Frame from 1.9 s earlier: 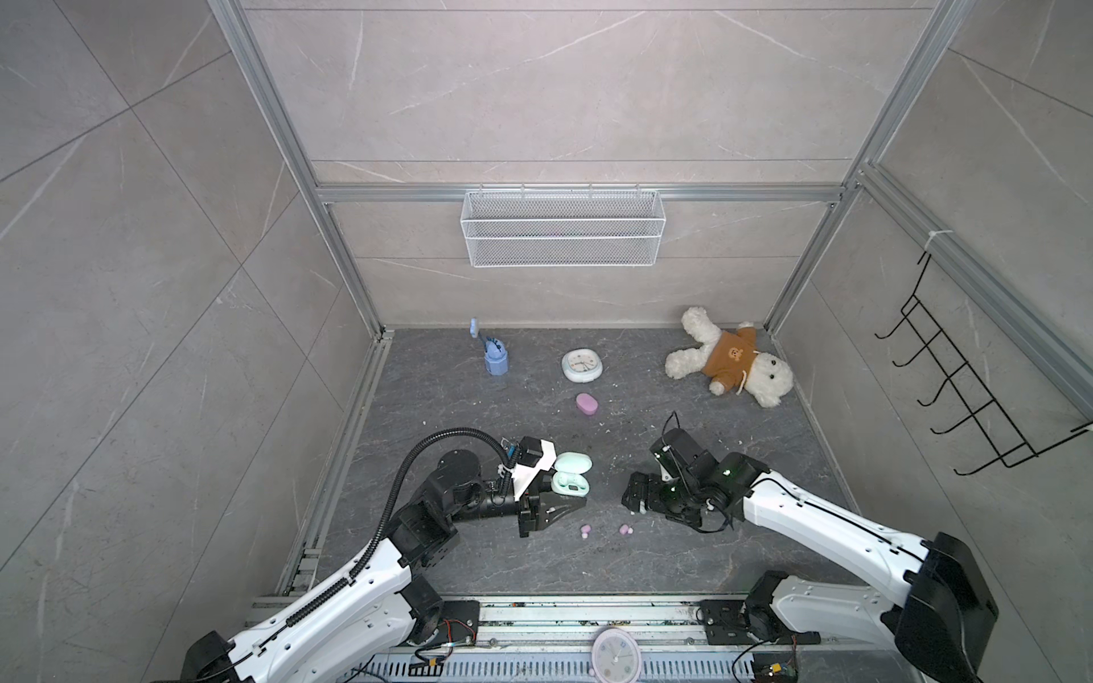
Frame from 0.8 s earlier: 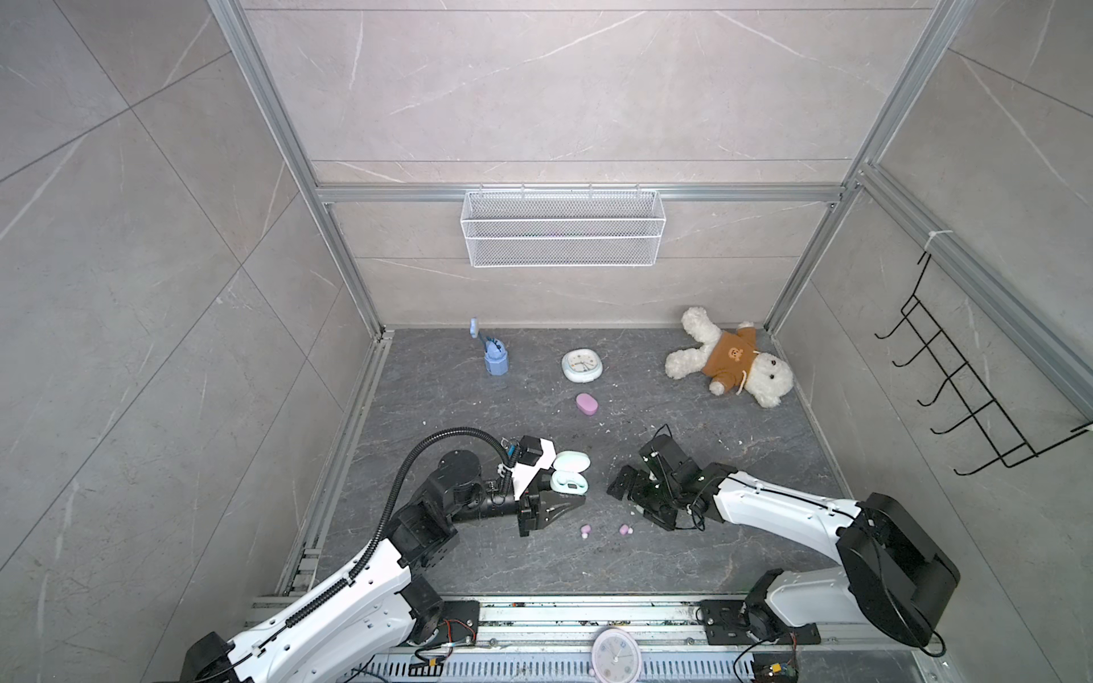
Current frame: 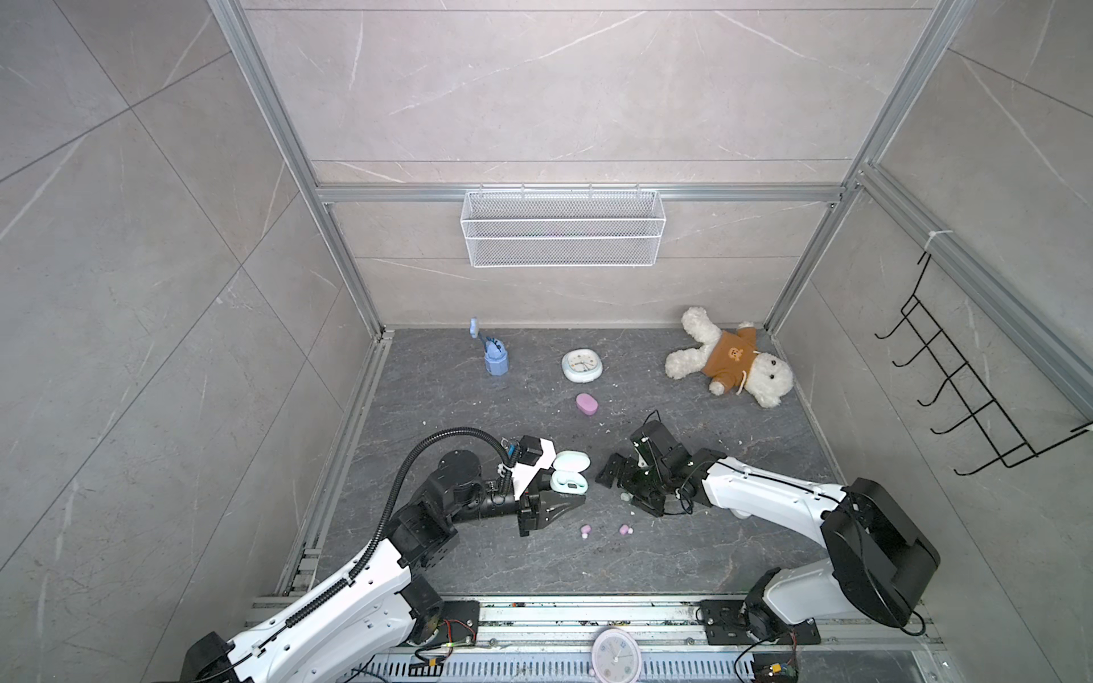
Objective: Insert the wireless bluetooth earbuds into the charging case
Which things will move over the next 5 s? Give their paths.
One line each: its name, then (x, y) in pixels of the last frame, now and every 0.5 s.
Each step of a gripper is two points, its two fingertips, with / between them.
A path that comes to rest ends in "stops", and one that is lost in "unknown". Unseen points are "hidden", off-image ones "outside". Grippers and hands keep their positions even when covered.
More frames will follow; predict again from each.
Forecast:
right gripper: (598, 480)/(622, 497) (605, 464)/(618, 473) (601, 480)/(628, 490) (598, 483)/(628, 492) (600, 488)/(631, 497) (604, 495)/(634, 501) (609, 495)/(634, 496) (613, 497)/(634, 495) stops

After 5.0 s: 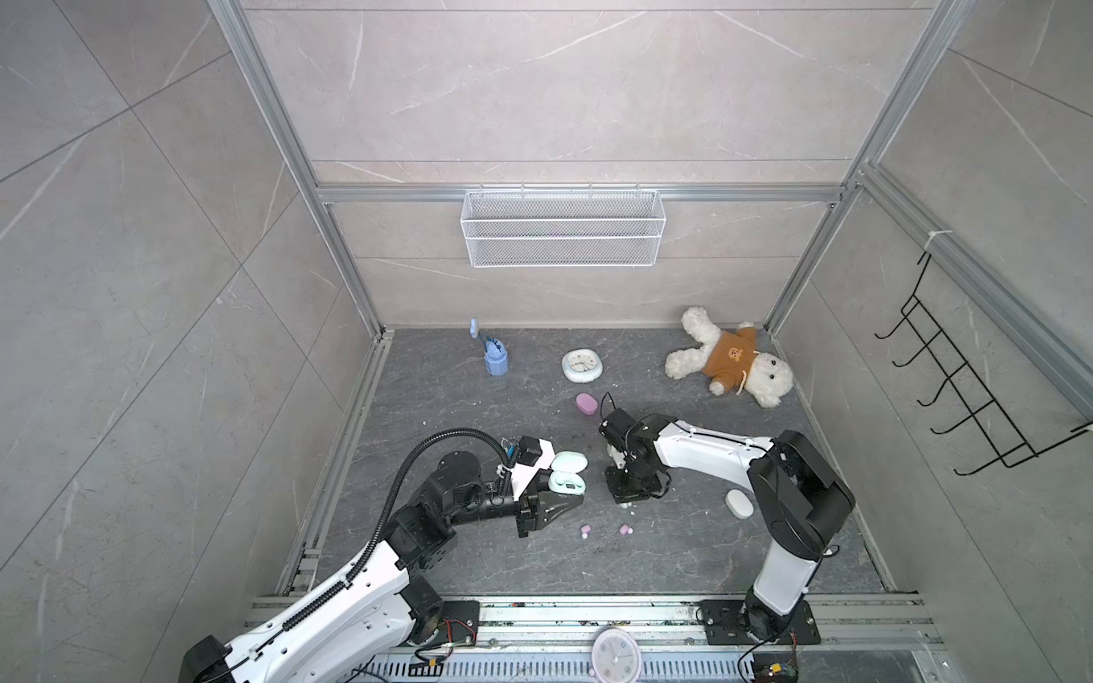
mint green charging case: (569, 475) (569, 475) (567, 475) (567, 475) (567, 475) (567, 475) (566, 475) (565, 475) (565, 475) (567, 471) (582, 454)
mint green earbud: (625, 504) hidden hidden hidden (620, 495) (621, 495) (622, 496) (622, 497) (622, 497) (620, 487) (622, 457)
left gripper: (584, 500)/(579, 482) (584, 500)/(579, 482) (583, 500)/(578, 482) (582, 500)/(577, 482) (582, 500)/(577, 482) (582, 500)/(577, 482) (581, 500)/(577, 482) (581, 500)/(577, 482) (581, 500)/(577, 482) (584, 496)/(579, 477) (599, 478)/(593, 460)
right gripper: (617, 502)/(630, 500) (617, 498)/(627, 499) (617, 497)/(625, 500) (611, 496)/(624, 500) (605, 489)/(625, 495) (609, 487)/(626, 492) (613, 488)/(627, 492) (613, 489)/(627, 493) (614, 491)/(626, 494) (615, 483)/(623, 486) (617, 451)/(623, 457)

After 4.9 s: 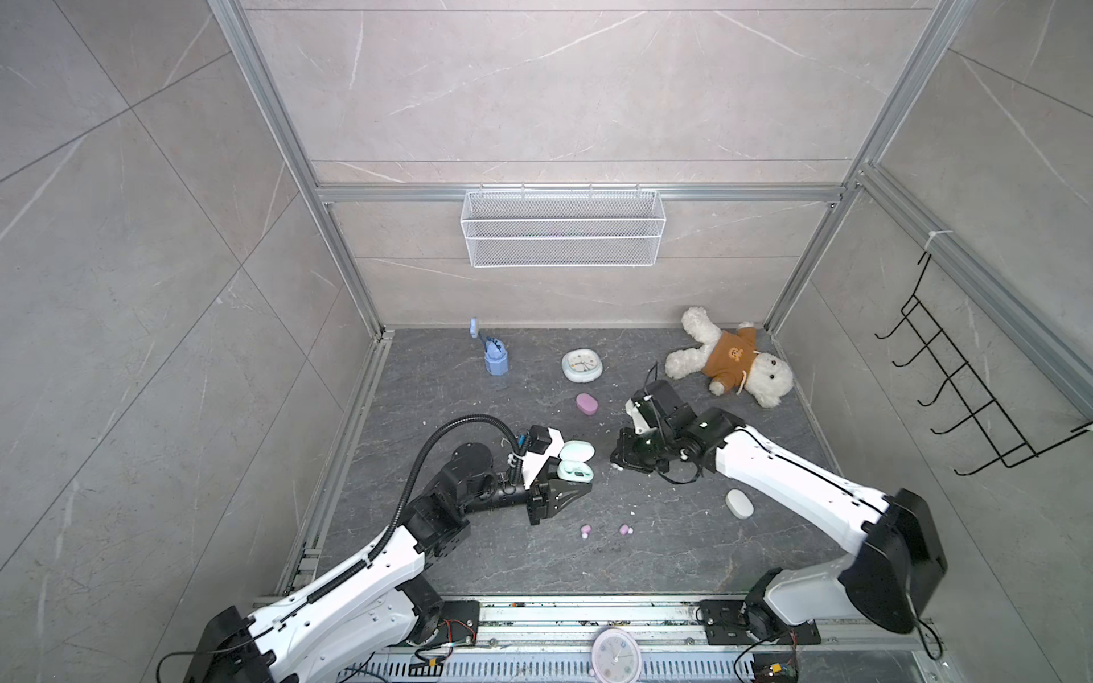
mint green charging case: (576, 463) (601, 429) (610, 422) (617, 418) (616, 418) (615, 418) (615, 418) (610, 422) (587, 442) (550, 470) (529, 487)
mint green earbud: (617, 466) (637, 432) (630, 426) (625, 422) (623, 423) (620, 426) (619, 427) (614, 434) (595, 453) (558, 480) (537, 499)
left gripper: (593, 487)/(586, 470) (617, 454)/(611, 435) (626, 449)/(621, 431) (632, 446)/(627, 429) (631, 446)/(626, 429) (630, 446)/(625, 429) (630, 445)/(625, 428) (625, 450)/(620, 432) (604, 470)/(598, 451) (569, 499)/(562, 480) (549, 516)/(543, 497)
right gripper: (611, 461)/(618, 466) (634, 423)/(637, 430) (627, 418)/(630, 425) (623, 415)/(625, 422) (620, 415)/(623, 422) (617, 415)/(620, 422) (615, 417)/(618, 423) (616, 419)/(619, 425) (615, 434)/(621, 442) (581, 459)/(595, 473) (548, 475)/(559, 487)

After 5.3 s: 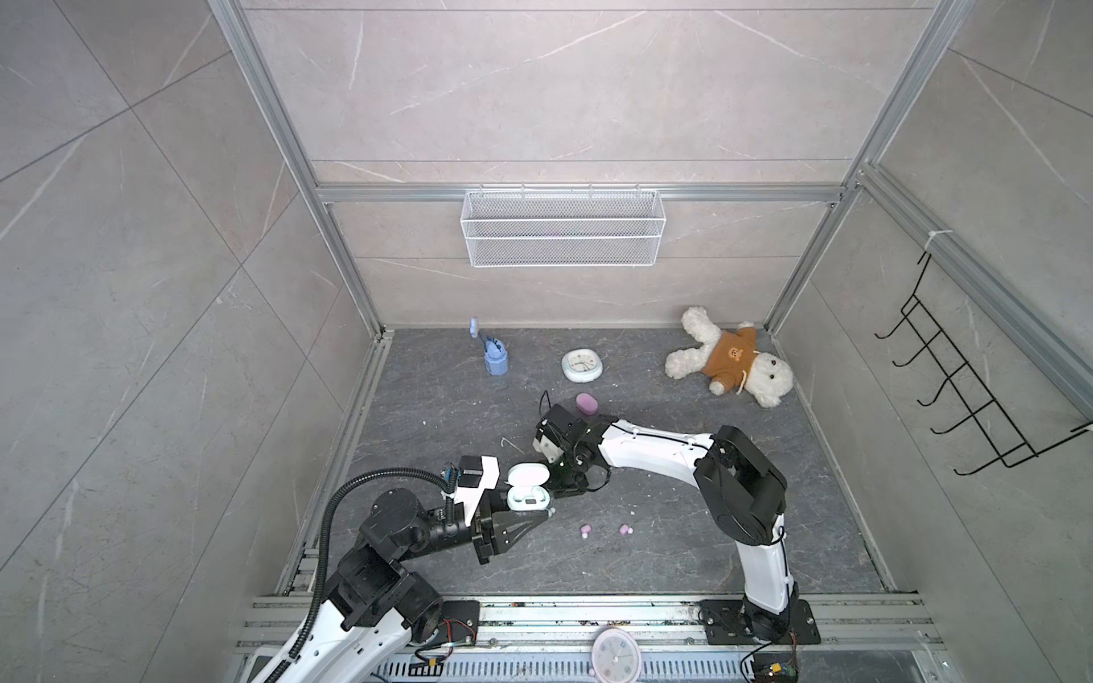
mint green charging case: (528, 487) (528, 487) (526, 487) (523, 490) (517, 498) (516, 497) (516, 497) (522, 490) (530, 482) (548, 463) (579, 435)
mint green earbud: (536, 499) (536, 499) (534, 499) (531, 502) (526, 510) (525, 509) (524, 509) (531, 501) (538, 492) (556, 473) (588, 445)
mint green earbud: (548, 512) (548, 512) (548, 512) (548, 512) (548, 512) hidden hidden hidden hidden hidden (611, 424)
left gripper: (548, 516)/(541, 497) (548, 516)/(541, 497) (546, 516)/(539, 497) (543, 519)/(537, 501) (538, 527)/(531, 509) (536, 526)/(530, 507) (536, 526)/(529, 507) (542, 518)/(536, 500) (550, 508)/(544, 490) (567, 489)/(561, 472) (596, 461)/(591, 444)
right gripper: (546, 488)/(560, 495) (545, 497)/(560, 504) (543, 502)/(558, 508) (541, 501)/(556, 506) (540, 505)/(553, 508) (541, 510)/(552, 510) (543, 512)/(552, 511) (556, 500)/(564, 500) (571, 485)/(579, 487) (593, 458)/(599, 462) (610, 419)/(613, 426)

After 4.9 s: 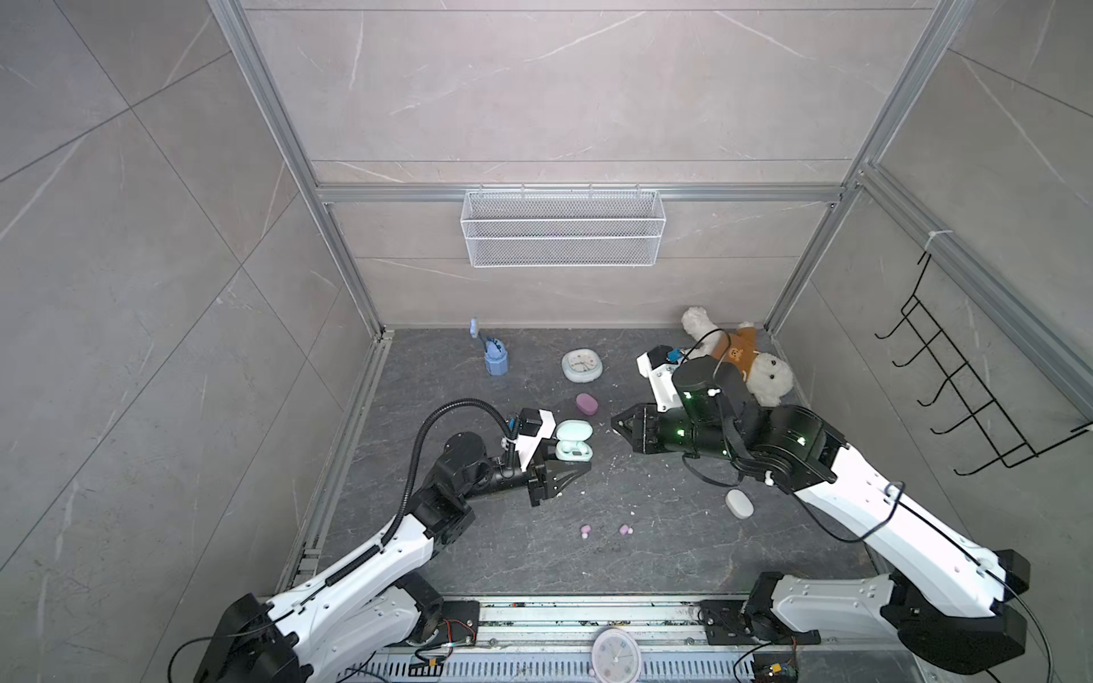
mint green charging case: (574, 441) (594, 420) (593, 420) (593, 420) (593, 420) (593, 422) (591, 422) (589, 425) (589, 428) (588, 435) (589, 438)
mint green earbud: (582, 451) (603, 430) hidden hidden hidden hidden (599, 432) (598, 434) (598, 435) hidden hidden
mint green earbud: (613, 427) (606, 417) (588, 420) (579, 422) (580, 425) (581, 427) (583, 430) (582, 433) (582, 434) hidden hidden
left gripper: (591, 466)/(586, 449) (611, 447)/(606, 429) (611, 447)/(605, 429) (611, 447)/(605, 429) (610, 447)/(605, 429) (610, 449)/(605, 430) stops
right gripper: (611, 422)/(615, 429) (605, 412)/(606, 418) (585, 414)/(586, 421) (574, 415)/(577, 422) (575, 417)/(577, 423) (574, 417)/(577, 423) (592, 407)/(594, 413) (588, 376)/(590, 383) (584, 395)/(588, 402) (584, 423)/(589, 430) (591, 429)/(598, 438)

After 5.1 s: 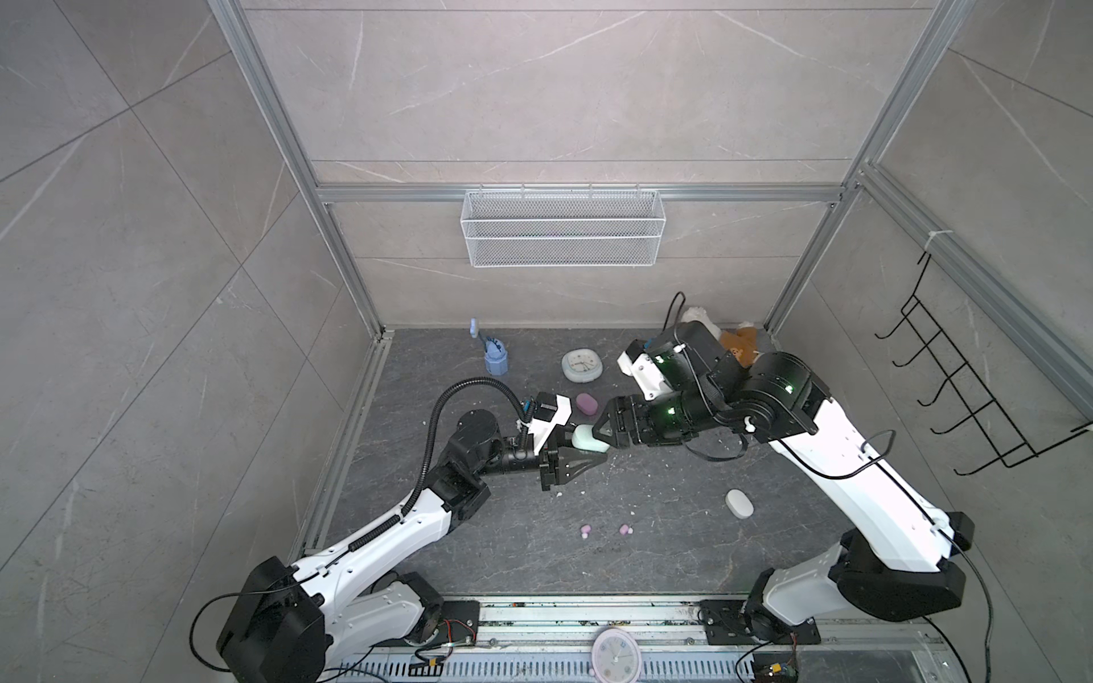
mint green charging case: (589, 439) (586, 451) (584, 458) (584, 458) (584, 458) (587, 457) (620, 455) (702, 463) (715, 479) stops
left gripper: (608, 458)/(601, 439) (599, 470)/(594, 451) (596, 475)/(593, 456) (596, 475)/(593, 456) (596, 475)/(592, 455) (596, 478)/(589, 451) (595, 485)/(576, 443) (575, 474)/(556, 458) (569, 469)/(554, 463) (560, 465)/(546, 462) (551, 461)/(536, 459)
right gripper: (593, 430)/(599, 439) (587, 437)/(606, 447) (575, 438)/(603, 455) (573, 441)/(602, 461) (572, 448)/(599, 466) (576, 448)/(602, 464) (604, 443)/(634, 462) (690, 453)/(715, 470) (701, 469)/(728, 486) (679, 455)/(703, 467) (644, 431)/(665, 436)

